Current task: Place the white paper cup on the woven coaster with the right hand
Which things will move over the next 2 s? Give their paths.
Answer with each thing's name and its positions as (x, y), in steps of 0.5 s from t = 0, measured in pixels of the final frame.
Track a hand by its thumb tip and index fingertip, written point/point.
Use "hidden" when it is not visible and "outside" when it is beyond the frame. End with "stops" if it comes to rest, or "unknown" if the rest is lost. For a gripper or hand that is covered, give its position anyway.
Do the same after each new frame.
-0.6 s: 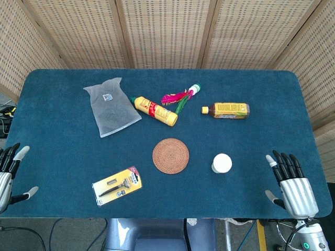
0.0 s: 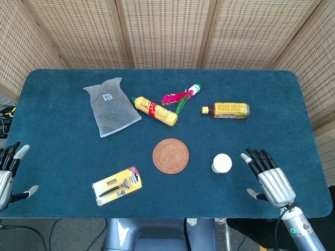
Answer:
white paper cup: (222, 164) (222, 164) (220, 165) (201, 161) (176, 156)
left robot hand: (38, 186)/(28, 146) (43, 184)/(36, 144) (46, 183)/(41, 143) (46, 182)/(42, 142) (45, 179)/(40, 140)
right robot hand: (248, 190)/(242, 154) (228, 183)/(215, 151) (223, 175)/(211, 152) (207, 169)/(194, 152) (182, 163)/(168, 146)

